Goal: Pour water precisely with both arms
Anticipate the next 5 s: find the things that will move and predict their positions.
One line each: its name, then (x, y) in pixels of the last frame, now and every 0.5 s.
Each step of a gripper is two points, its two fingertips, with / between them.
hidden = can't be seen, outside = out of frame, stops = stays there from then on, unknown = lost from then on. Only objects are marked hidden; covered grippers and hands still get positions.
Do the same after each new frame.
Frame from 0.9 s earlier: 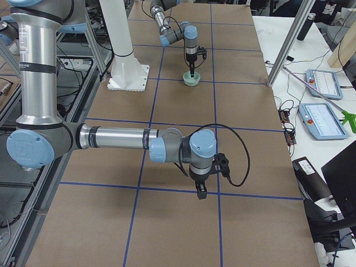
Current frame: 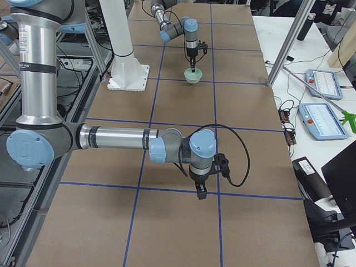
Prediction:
light green bowl: (193, 76) (195, 61) (196, 46) (198, 33) stops
robot's left gripper: (193, 73)/(193, 73) (196, 55)/(195, 56) (198, 39)/(198, 39) (199, 32)/(199, 32) (201, 31)/(201, 31) (203, 31)/(202, 32) (209, 22)/(205, 27) (214, 10)/(210, 15) outside outside outside

